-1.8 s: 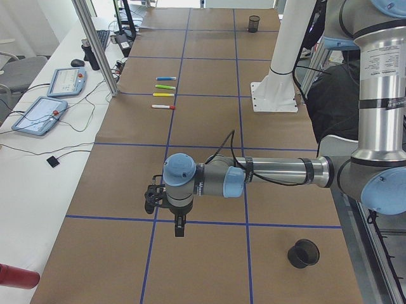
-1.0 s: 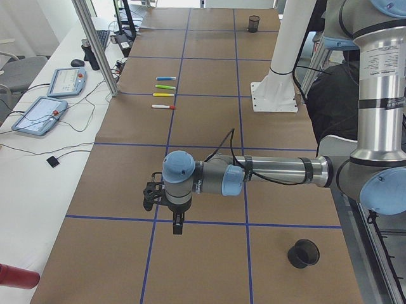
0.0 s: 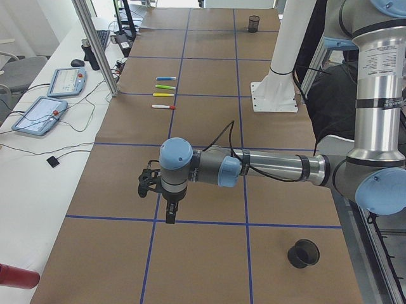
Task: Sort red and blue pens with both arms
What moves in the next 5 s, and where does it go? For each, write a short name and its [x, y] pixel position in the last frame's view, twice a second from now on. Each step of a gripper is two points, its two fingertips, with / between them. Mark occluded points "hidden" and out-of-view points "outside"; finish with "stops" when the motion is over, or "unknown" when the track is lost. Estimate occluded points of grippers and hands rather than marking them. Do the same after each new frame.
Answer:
robot's left gripper: [171, 220]/[175, 197] [162, 191]/[167, 170] [140, 157]/[148, 138] [128, 135]/[135, 119] [139, 116]/[144, 103] [149, 107]/[153, 96] [158, 105]/[162, 95] [163, 108]/[166, 98] [166, 111]/[168, 103] [167, 111]/[169, 105] [167, 109]/[168, 107]
robot's right gripper: [201, 9]/[203, 3] [194, 18]/[195, 13] [188, 22]/[189, 16] [180, 27]/[180, 22] [176, 35]/[177, 29] [176, 40]/[177, 34] [174, 44]/[175, 38] stops

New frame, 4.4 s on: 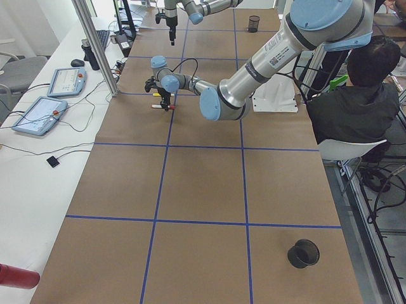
white marker with red cap: [163, 107] [158, 105] [154, 103] [149, 102] [143, 105] [139, 107] stops
robot's left gripper: [167, 111]/[169, 105] [167, 110]/[168, 107] [164, 106]/[165, 104] [153, 105]/[153, 103] [146, 108]/[146, 106] stops
robot's right gripper: [173, 46]/[174, 40] [173, 46]/[174, 40] [173, 46]/[174, 40] [172, 49]/[174, 43] [170, 64]/[171, 57] [168, 74]/[169, 67] [168, 79]/[169, 72] stops

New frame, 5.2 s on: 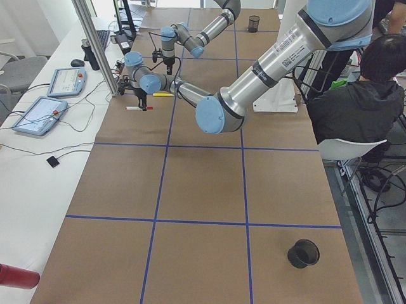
white marker with red cap: [140, 108] [139, 109] [139, 109] [139, 109] [138, 109] [137, 112] [134, 117] [133, 125] [136, 148] [139, 172] [157, 184]
blue marker: hidden hidden hidden hidden hidden hidden hidden [165, 47] [180, 32] [194, 16] [213, 10]
robot's left gripper: [145, 111]/[145, 109] [145, 111]/[145, 109] [145, 112]/[145, 109] [144, 112]/[145, 109] [144, 112]/[144, 110] [143, 112]/[143, 109] [141, 113]/[141, 111] [136, 127]/[136, 125] [124, 144]/[126, 141] [135, 173]/[137, 170] [175, 197]/[176, 194]
robot's right gripper: [170, 81]/[170, 75] [170, 81]/[170, 77] [170, 81]/[170, 77] [170, 81]/[171, 77] [171, 81]/[171, 78] [170, 80]/[170, 78] [166, 69]/[166, 67] [169, 48]/[168, 46] [179, 27]/[178, 25] [197, 14]/[197, 13] [219, 11]/[218, 10]

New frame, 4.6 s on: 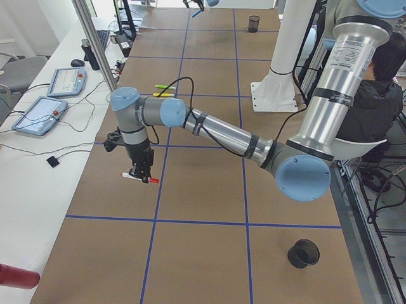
white marker with red cap: [140, 178] [163, 186] [178, 190] [178, 185] [179, 181] [181, 179] [182, 177] [182, 175] stops
blue marker: [198, 12] [219, 10] [237, 7] [248, 5] [253, 4] [256, 5] [257, 5] [257, 6] [256, 12] [254, 22] [254, 22]
robot's left gripper: [146, 182]/[148, 179] [180, 199]/[181, 195] [184, 195]/[186, 192] [184, 189]/[186, 186] [184, 187]/[186, 183] [186, 185]/[188, 182] [188, 182]/[190, 179] [189, 180]/[191, 177] stops
robot's right gripper: [203, 13]/[202, 11] [225, 10]/[224, 9] [244, 7]/[243, 6] [254, 4]/[253, 3] [258, 3]/[258, 3] [260, 3]/[260, 3] [262, 4]/[261, 4] stops

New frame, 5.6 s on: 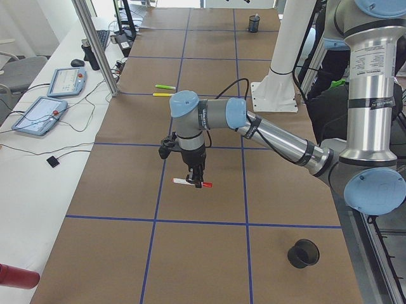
white marker with red cap: [192, 183] [215, 204] [256, 225] [292, 231] hidden hidden hidden hidden hidden [302, 250] [303, 250]
robot's left gripper: [199, 188]/[201, 184] [223, 207]/[223, 204] [264, 226]/[263, 222] [303, 229]/[299, 225] [316, 224]/[312, 221] [320, 227]/[316, 224] [318, 229]/[313, 227] [315, 233]/[307, 230] [319, 240]/[295, 228] [277, 250]/[257, 231] [203, 243]/[195, 217]
robot's right gripper: [249, 5]/[246, 1] [229, 3]/outside [212, 7]/outside [202, 13]/[203, 6] [201, 15]/[202, 9] [200, 15]/[201, 9] [200, 15]/[201, 10] [200, 15]/[201, 9] [199, 14]/[200, 9] stops

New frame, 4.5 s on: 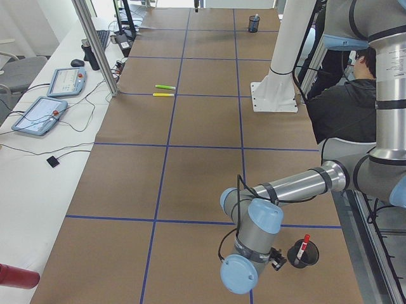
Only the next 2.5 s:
robot's left gripper: [277, 250]/[257, 231] [203, 243]/[195, 217] [163, 208]/[162, 186] [161, 202]/[162, 181] [162, 208]/[164, 186] [165, 215]/[168, 193]
robot's right gripper: [197, 14]/[198, 9] [197, 15]/[198, 10] [196, 15]/[197, 10] [196, 14]/[197, 9] [199, 8]/[200, 2] [204, 7]/[206, 1]

